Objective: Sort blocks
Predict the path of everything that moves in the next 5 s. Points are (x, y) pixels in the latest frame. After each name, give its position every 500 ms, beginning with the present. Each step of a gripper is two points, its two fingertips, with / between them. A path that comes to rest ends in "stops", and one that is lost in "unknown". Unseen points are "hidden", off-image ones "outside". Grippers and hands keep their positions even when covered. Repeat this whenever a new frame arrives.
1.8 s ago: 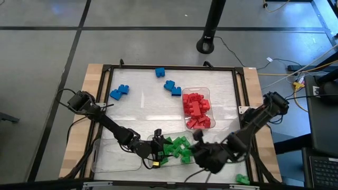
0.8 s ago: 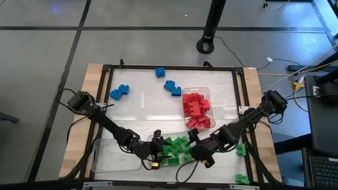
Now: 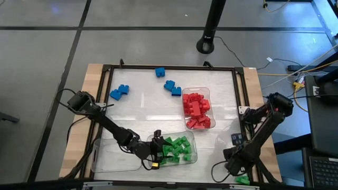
robot's left gripper: (173, 145)/(173, 156) (173, 145)/(173, 156) (173, 145)/(173, 156) (173, 145)/(173, 156) (173, 145)/(173, 156) (173, 145)/(173, 156) (173, 145)/(173, 156) (173, 145)/(173, 156) (173, 146)/(173, 156) (177, 140)/(178, 151) (179, 131)/(181, 140)
robot's right gripper: (241, 158)/(238, 146) (243, 161)/(241, 149) (242, 158)/(240, 148) (240, 153)/(239, 148) (239, 153)/(239, 150) (233, 158)/(232, 154) (216, 162)/(214, 158) (189, 155)/(187, 149) (187, 158)/(181, 148) stops

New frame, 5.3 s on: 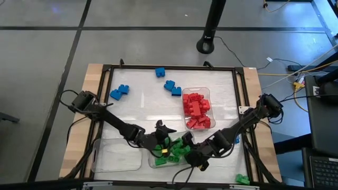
robot's left gripper: (177, 132)/(180, 142) (175, 136)/(177, 147) (173, 138)/(175, 148) stops
robot's right gripper: (186, 158)/(180, 146) (186, 155)/(180, 143) (208, 168)/(201, 155) (238, 178)/(235, 163) (238, 181)/(237, 168) (240, 182)/(239, 169) (240, 181)/(240, 168) (240, 177)/(240, 166) (240, 171)/(240, 168) (240, 172)/(239, 165) (242, 172)/(241, 164)

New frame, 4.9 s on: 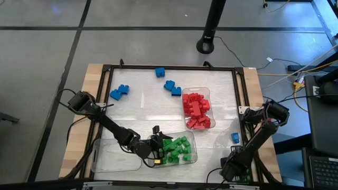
long green block: (243, 178) hidden hidden hidden hidden (174, 148) (172, 151) stops
robot's left gripper: (173, 139)/(175, 149) (173, 139)/(175, 149) (173, 139)/(175, 149) (173, 139)/(175, 149) (173, 139)/(175, 149) (170, 137)/(171, 147) (172, 128)/(174, 138) stops
robot's right gripper: (242, 171)/(241, 163) (246, 170)/(245, 166) (241, 169)/(241, 168) (220, 165)/(219, 165) (190, 149)/(189, 148) (182, 145)/(181, 143) (204, 140)/(198, 131) (230, 139)/(228, 129) (236, 139)/(238, 130) (235, 140)/(239, 132) (232, 141)/(236, 134)

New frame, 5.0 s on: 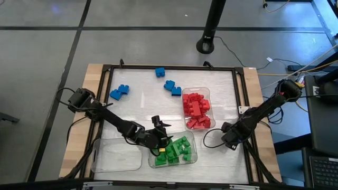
small blue block: hidden hidden hidden hidden (162, 143) (144, 144) (135, 149) (138, 158) (137, 160) stops
robot's left gripper: (172, 126)/(174, 135) (172, 126)/(174, 136) (168, 131)/(169, 142) (153, 130)/(153, 141) (142, 124)/(143, 135) (136, 118)/(137, 129) (135, 116)/(136, 127) (135, 115)/(137, 125) (149, 104)/(152, 114) (170, 90)/(173, 99) (172, 90)/(173, 98)
robot's right gripper: (232, 141)/(236, 134) (233, 140)/(234, 136) (223, 148)/(223, 143) (196, 143)/(195, 137) (160, 147)/(159, 141) (137, 152)/(135, 146) (131, 151)/(129, 142) (148, 154)/(143, 144) (184, 139)/(184, 128) (200, 135)/(201, 125) (202, 134)/(203, 124)

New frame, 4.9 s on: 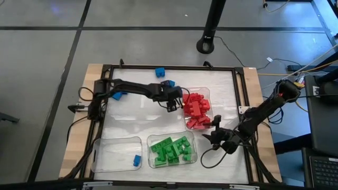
blue block: hidden (176, 91) hidden hidden hidden hidden (164, 115) (142, 140) (131, 149) (131, 147) (132, 147)
robot's left gripper: (173, 91)/(175, 99) (175, 86)/(176, 94) (174, 84)/(175, 91) (174, 86)/(175, 88) (176, 90)/(176, 90) (176, 95)/(176, 95) (159, 110)/(159, 110) (139, 140)/(139, 140) (124, 151)/(124, 152) (124, 147)/(126, 151) (130, 125)/(135, 133)

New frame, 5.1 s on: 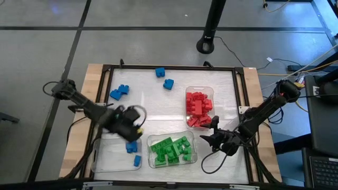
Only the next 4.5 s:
robot's left gripper: (135, 117)/(140, 125) (163, 89)/(168, 97) (178, 82)/(182, 90) (170, 80)/(174, 86) (169, 80)/(174, 86) (166, 84)/(170, 90) (157, 85)/(161, 92) (165, 86)/(169, 93) (161, 83)/(166, 89) (158, 81)/(161, 85)

